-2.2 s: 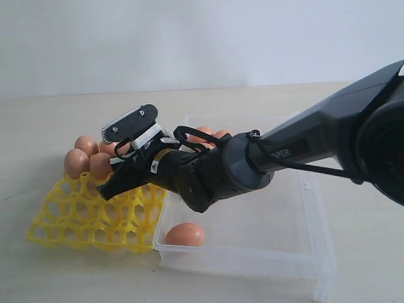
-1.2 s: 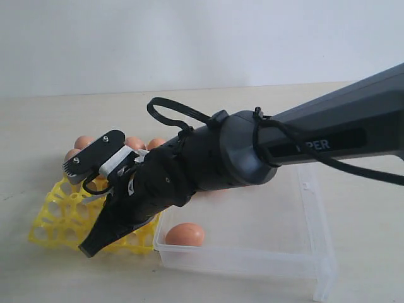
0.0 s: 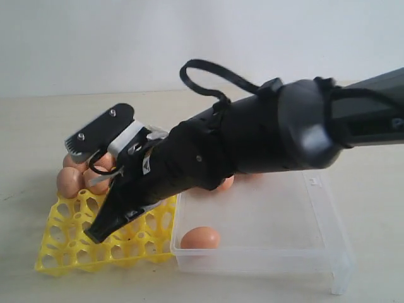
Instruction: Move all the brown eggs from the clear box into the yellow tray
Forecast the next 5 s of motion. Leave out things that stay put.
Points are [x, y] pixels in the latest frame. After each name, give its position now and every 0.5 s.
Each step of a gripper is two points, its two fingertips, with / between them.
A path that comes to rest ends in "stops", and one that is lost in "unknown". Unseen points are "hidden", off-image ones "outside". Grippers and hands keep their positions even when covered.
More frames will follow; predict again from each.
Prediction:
brown egg: [222, 179] [222, 178] [222, 176] [222, 177] [222, 177] [222, 177] [222, 177] [222, 177] [224, 173] [187, 133] [149, 110]
robot's right gripper: [120, 199]/[120, 198] [181, 168]/[201, 152] [236, 202]/[255, 188] [222, 198]/[248, 183] [202, 173]/[231, 166] [210, 155]/[239, 152] [207, 169]/[236, 167] [208, 173]/[236, 171] [208, 174]/[232, 172] [174, 106]/[200, 99] [131, 116]/[158, 109]

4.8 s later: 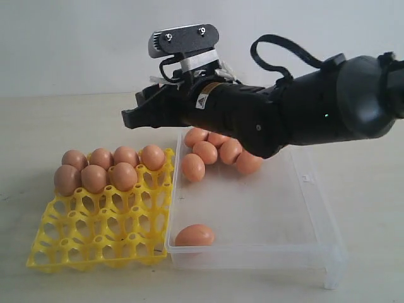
brown egg: [151, 98] [146, 128] [143, 138] [141, 149] [144, 160] [145, 168] [145, 171] [147, 170] [152, 171] stops
robot's right gripper: [139, 101]/[167, 92] [129, 133]/[155, 124] [127, 142]/[152, 131] [124, 151]/[148, 136] [131, 168]/[153, 151] [131, 172]/[153, 155] [131, 172]/[153, 155] [134, 170]/[156, 154] [132, 163]/[159, 145] [167, 190]/[191, 175] [221, 160]/[242, 153]

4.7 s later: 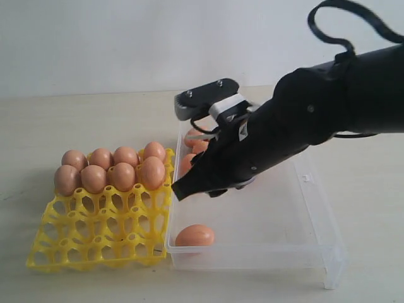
brown egg: hidden hidden [249, 162] [248, 162] [251, 164] [264, 162] [263, 162] [261, 165] [259, 165] [256, 165] [256, 164]
robot's right gripper: [193, 188]/[214, 175] [246, 153]/[268, 150] [233, 144]/[266, 145] [232, 149]/[262, 153] [234, 161]/[263, 165] [246, 164]/[276, 165] [247, 154]/[278, 150] [245, 157]/[275, 153] [242, 164]/[273, 163] [241, 165]/[271, 165] [240, 162]/[269, 161]

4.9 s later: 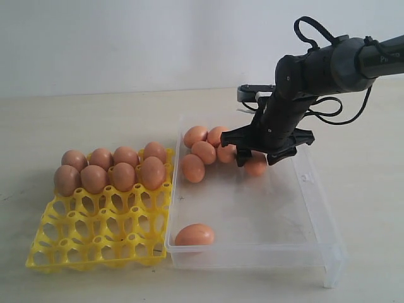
brown egg: [255, 164] [257, 164] [259, 163] hidden hidden hidden hidden [61, 142] hidden hidden hidden
robot's right gripper: [240, 162]/[270, 162] [241, 162]/[265, 160] [242, 161]/[266, 157] [246, 158]/[270, 154] [168, 141]/[195, 130] [85, 149]/[117, 132] [56, 158]/[87, 138] [22, 161]/[52, 137] [21, 190]/[48, 162] [20, 194]/[44, 167] [29, 205]/[52, 178]

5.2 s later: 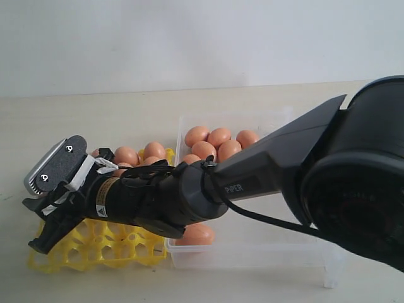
robot's right gripper: [31, 203]/[53, 177] [33, 203]/[56, 177] [32, 207]/[57, 176] [27, 196]/[55, 166] [56, 154]/[90, 130] [169, 161]/[194, 145] [225, 134]/[226, 133] [220, 135]/[241, 128] [232, 131]/[253, 125] [234, 133]/[255, 128] [234, 136]/[254, 130]

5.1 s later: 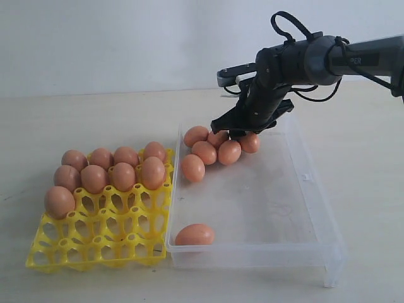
brown egg: [229, 152] [229, 155] [228, 156] [224, 159] [220, 165] [216, 171] hidden hidden hidden [213, 171] [213, 171]
robot's right gripper: [234, 138]/[254, 132] [233, 144]/[252, 138] [231, 145]/[250, 138] [226, 143]/[245, 135] [228, 143]/[248, 134] [165, 112]/[188, 101] [84, 124]/[113, 107] [76, 149]/[103, 129] [71, 164]/[95, 142] [64, 186]/[86, 161] [61, 188]/[83, 163]

